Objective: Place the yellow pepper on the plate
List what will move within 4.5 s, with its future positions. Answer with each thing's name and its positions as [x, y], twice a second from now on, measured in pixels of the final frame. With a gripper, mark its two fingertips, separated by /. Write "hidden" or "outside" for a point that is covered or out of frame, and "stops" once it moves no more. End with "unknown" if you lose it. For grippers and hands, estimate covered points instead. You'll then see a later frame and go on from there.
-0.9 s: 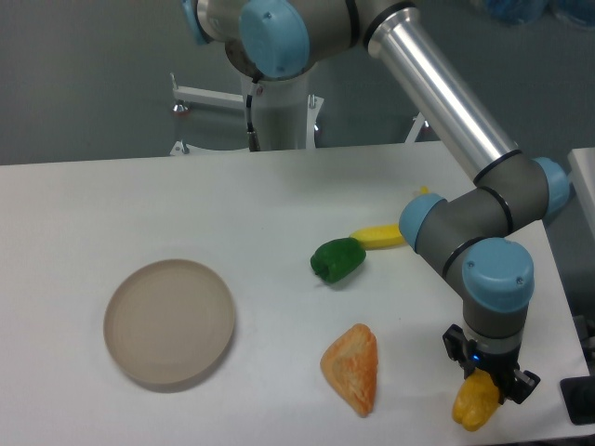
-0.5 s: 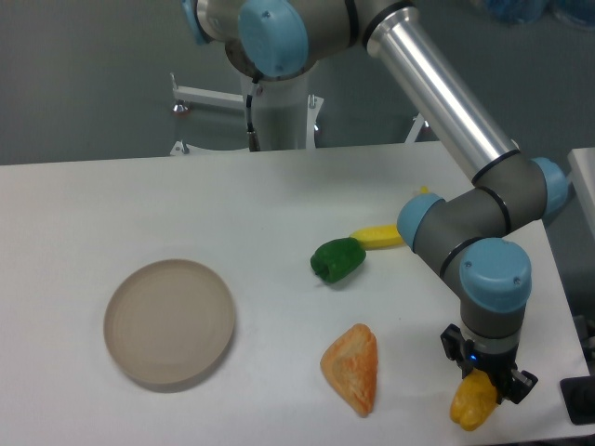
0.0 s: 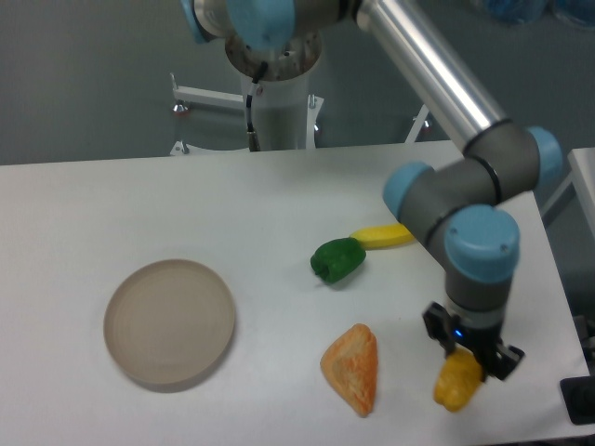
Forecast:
yellow pepper: [458, 379] [343, 330] [232, 321] [190, 321] [176, 323] [173, 321] [174, 318] stops
gripper: [495, 383]/[460, 362] [360, 323]/[325, 308] [245, 310]/[211, 301] [204, 312]/[171, 306] [195, 314]/[165, 306] [193, 310]/[163, 302] [194, 308]/[165, 299] [198, 308]/[161, 296] [206, 306]/[159, 293] [289, 318]/[235, 309]

